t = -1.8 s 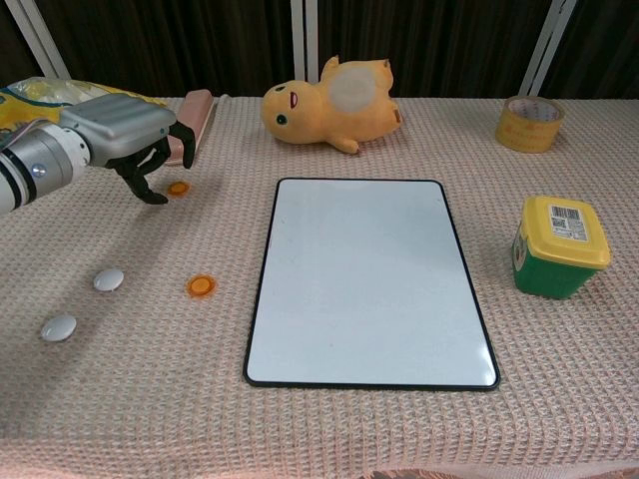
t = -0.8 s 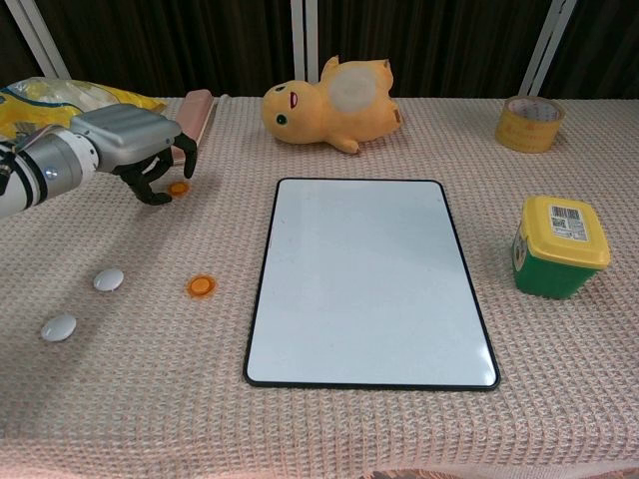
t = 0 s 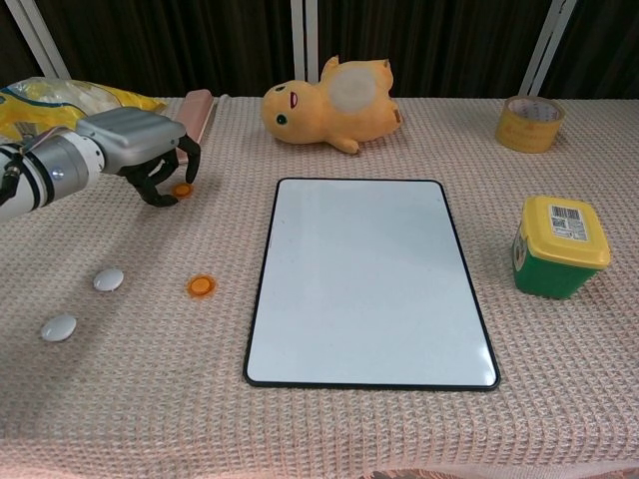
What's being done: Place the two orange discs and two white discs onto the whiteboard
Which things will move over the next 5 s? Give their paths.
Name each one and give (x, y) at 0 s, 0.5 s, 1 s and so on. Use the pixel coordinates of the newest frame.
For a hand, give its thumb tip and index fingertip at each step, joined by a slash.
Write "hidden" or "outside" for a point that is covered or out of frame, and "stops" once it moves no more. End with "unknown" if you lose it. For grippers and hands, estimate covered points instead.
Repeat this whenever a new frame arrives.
orange disc: (183, 191) (216, 184) (316, 195) (359, 208) (361, 214) stops
robot hand: (176, 201)/(189, 182) (208, 195)/(224, 175) (307, 205)/(325, 186) (346, 210)/(371, 186) (315, 207)/(345, 179) (218, 249)/(253, 218) (173, 289)/(215, 248) (182, 302)/(221, 258) (187, 302)/(216, 270) (190, 299)/(215, 275) (190, 292)/(214, 269)

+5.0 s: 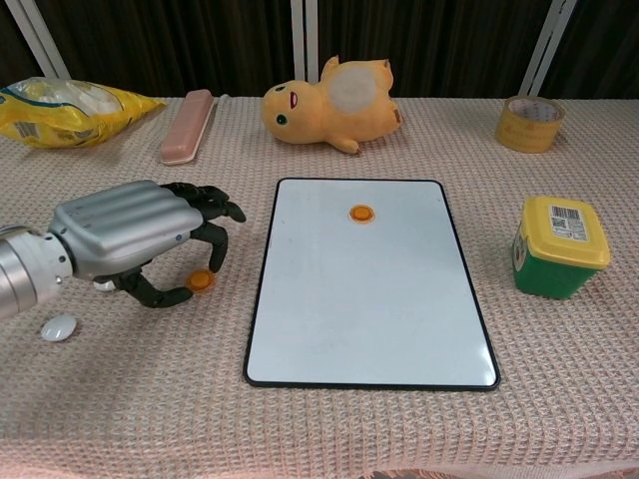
orange disc: (200, 281) (247, 218) (303, 214) (337, 209) (336, 204) (333, 208) (334, 212) stops
robot hand: (190, 292)/(214, 269) (238, 231)/(260, 209) (296, 226)/(314, 206) (330, 220)/(346, 202) (330, 214)/(345, 197) (327, 216)/(342, 201) (328, 219)/(343, 206) (332, 220)/(346, 207) (332, 220)/(347, 207) (331, 221)/(355, 199) (313, 215)/(343, 183)

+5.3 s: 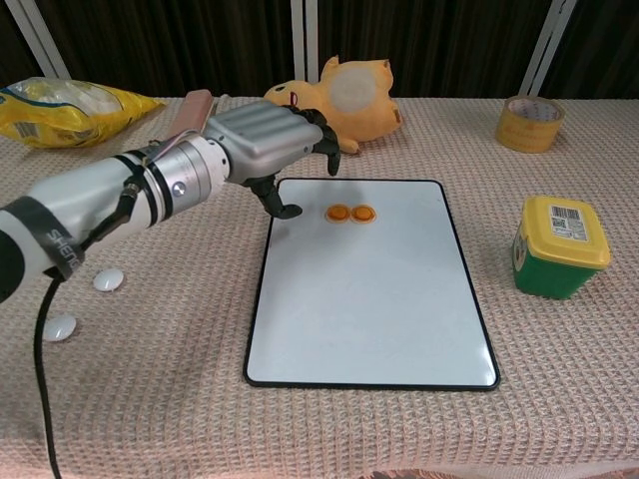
white disc: (109, 279) (109, 279) (109, 279) (109, 279) (109, 279) (108, 280) (109, 280) (133, 256) (215, 186) (318, 177) (356, 179)
robot hand: (300, 211)/(332, 174) (103, 239)/(145, 191) (56, 280)/(95, 232) (72, 296)/(106, 254) (91, 297)/(119, 262) (99, 297)/(120, 269) (98, 291)/(114, 266) (121, 267)/(137, 242) (205, 197)/(219, 173) (309, 186)/(321, 165) (347, 187)/(358, 169)

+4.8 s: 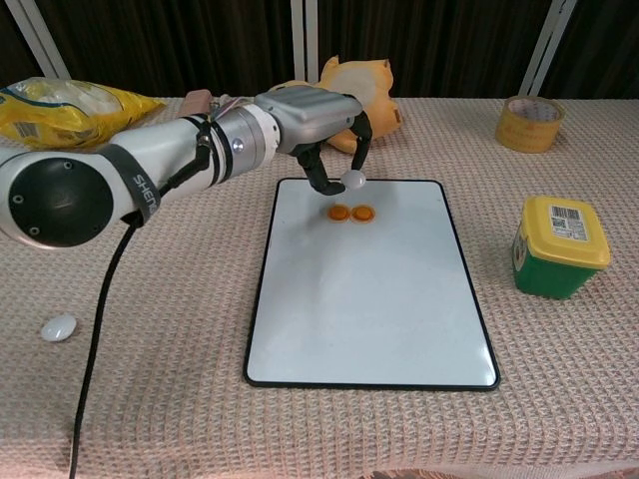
white disc: (59, 327) (59, 327) (59, 327) (59, 327) (59, 327) (59, 327) (59, 327) (62, 323) (64, 321) (62, 324) (102, 266)
robot hand: (343, 188)/(355, 169) (351, 187)/(361, 169) (351, 192)/(361, 175) (347, 188)/(364, 166) (285, 194)/(309, 168) (119, 248)/(148, 215) (64, 316)/(96, 278) (56, 331)/(86, 293) (51, 340)/(79, 303) (53, 342)/(73, 308) (93, 282)/(112, 252)

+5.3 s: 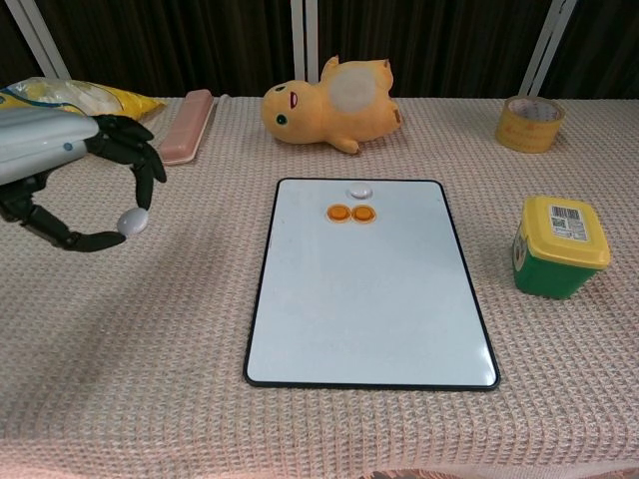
white disc: (133, 222) (268, 171) (319, 171) (329, 179) (324, 182) (326, 188) (331, 189) stops
robot hand: (123, 237)/(143, 208) (260, 184)/(277, 161) (312, 181)/(325, 162) (323, 187)/(334, 170) (318, 191)/(329, 173) (321, 196)/(329, 178) (327, 197)/(332, 179) (332, 196)/(335, 180) (332, 196)/(336, 180) (328, 197)/(336, 180) (318, 196)/(331, 175)

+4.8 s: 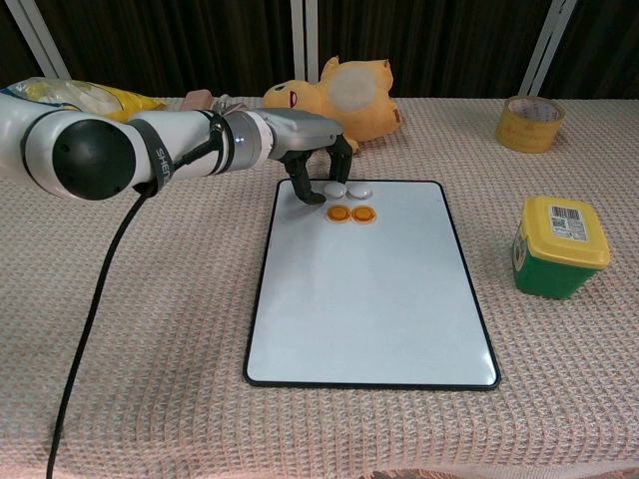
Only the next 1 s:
robot hand: (323, 200)/(335, 180) (310, 192)/(326, 169) (219, 149)/(235, 112)

